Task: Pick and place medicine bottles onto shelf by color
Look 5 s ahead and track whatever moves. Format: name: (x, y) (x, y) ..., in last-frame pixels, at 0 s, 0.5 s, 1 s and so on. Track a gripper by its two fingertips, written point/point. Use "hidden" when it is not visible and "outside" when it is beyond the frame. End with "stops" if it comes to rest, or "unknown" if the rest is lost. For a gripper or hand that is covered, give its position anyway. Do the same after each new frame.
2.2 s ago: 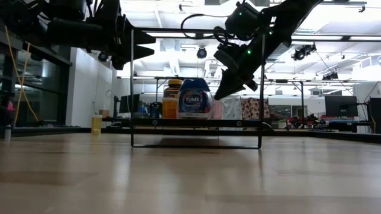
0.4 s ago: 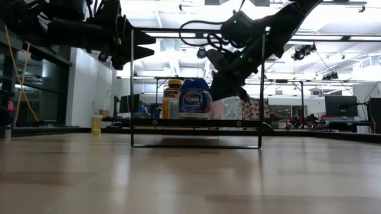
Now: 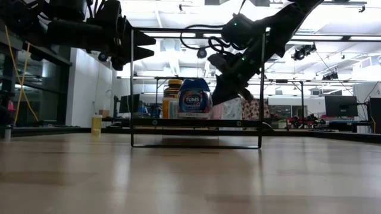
white medicine bottle: (185, 109) (182, 109) (174, 109) (174, 109) (174, 109) (173, 109) (173, 109) (169, 108) (159, 82) (165, 35) (151, 17)
robot's left gripper: (154, 52)/(156, 42) (154, 52)/(156, 42) (154, 52)/(156, 42) (151, 71)/(155, 68) (159, 93)/(165, 92) (163, 106)/(169, 109) (166, 105)/(172, 109) (163, 107)/(165, 109) (151, 80)/(154, 81) (156, 32)/(158, 29) (143, 23)/(144, 17)
robot's right gripper: (209, 106)/(209, 106) (208, 118)/(208, 118) (194, 108)/(194, 108) (208, 110)/(208, 110) (210, 111)/(210, 111) (211, 111)/(211, 111) (211, 111)/(211, 111) (210, 111)/(210, 111) (213, 101)/(213, 101) (198, 56)/(198, 56) (190, 30)/(190, 30)

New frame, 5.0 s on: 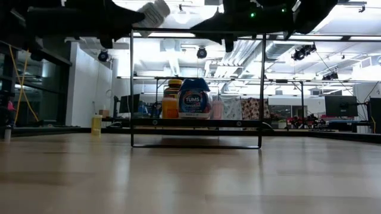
white medicine bottle: (151, 17) (154, 10) (154, 8) (163, 5) (178, 8) (179, 9) (188, 20) (214, 54) (226, 82) (221, 95) (219, 101)
robot's left gripper: (143, 23)/(144, 17) (146, 18)/(146, 10) (147, 15)/(146, 5) (158, 11)/outside (172, 16)/(171, 3) (172, 16)/(171, 3) (163, 20)/(161, 5) (143, 16)/(141, 2) stops
robot's right gripper: (190, 30)/(190, 30) (188, 1)/(188, 5) outside/(185, 18) outside/(174, 7) outside outside outside/(179, 6) (198, 42)/(203, 45) (216, 71)/(218, 75) (203, 83)/(205, 87) (202, 91)/(204, 94)

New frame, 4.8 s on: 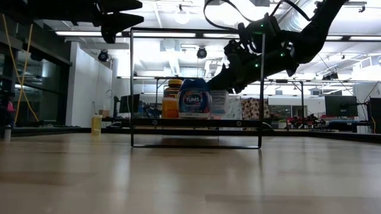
robot's left gripper: (143, 17)/(142, 5) (143, 17)/(142, 5) (143, 17)/(142, 5) (143, 18)/(142, 5) (144, 18)/(142, 5) (144, 18)/(142, 5) (144, 18)/(142, 5) (144, 18)/(142, 5) (144, 18)/(142, 5) (144, 19)/(142, 6) (141, 34)/(142, 25)
robot's right gripper: (202, 89)/(204, 92) (202, 93)/(205, 95) (202, 93)/(205, 95) (202, 93)/(205, 95) (202, 93)/(205, 95) (202, 93)/(205, 95) (202, 93)/(205, 95) (202, 92)/(205, 95) (201, 90)/(205, 94) (202, 54)/(205, 61) (210, 35)/(210, 43)

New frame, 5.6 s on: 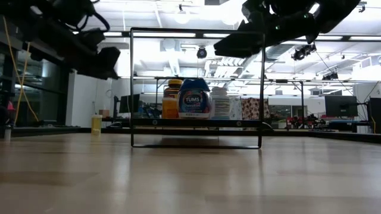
small pale yellow bottle: (96, 126) (96, 126) (96, 126) (96, 126) (96, 126) (96, 126) (96, 126) (102, 124) (125, 111) (154, 94) (166, 110)
robot's left gripper: (108, 78)/(118, 78) (97, 105)/(106, 106) (98, 115)/(106, 117) (101, 115)/(109, 117) (94, 115)/(102, 118) (95, 118)/(103, 121) (93, 121)/(101, 123) (96, 121)/(100, 122) (130, 103)/(134, 102) (153, 86)/(156, 84) (167, 102)/(170, 102)

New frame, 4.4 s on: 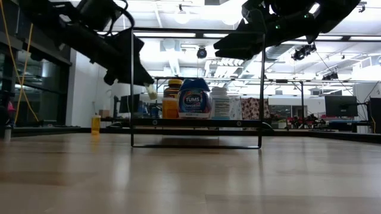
small pale yellow bottle: (151, 91) (164, 107) (165, 110) stops
robot's left gripper: (149, 85)/(153, 83) (166, 101)/(169, 100) (164, 102)/(168, 102) (163, 102)/(169, 102) (160, 90)/(166, 89) (133, 75)/(140, 74) (101, 100)/(110, 101) (98, 108)/(107, 109) (96, 112)/(107, 111) (87, 113)/(99, 113) (90, 112)/(101, 111)

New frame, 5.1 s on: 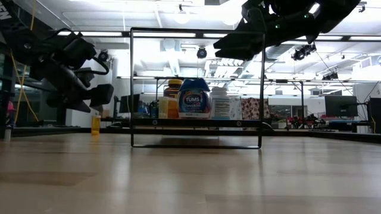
amber pill bottle: (96, 124) (96, 124) (96, 124) (96, 124) (95, 124) (97, 121) (107, 114) (133, 95) (154, 68) (163, 94) (164, 106)
robot's left gripper: (90, 112)/(101, 111) (92, 114)/(103, 114) (92, 115)/(103, 115) (92, 116)/(101, 116) (93, 116)/(99, 116) (94, 114)/(101, 114) (100, 109)/(106, 108) (129, 87)/(134, 86) (155, 53)/(157, 51) (169, 85)/(170, 84) (168, 95)/(171, 95)

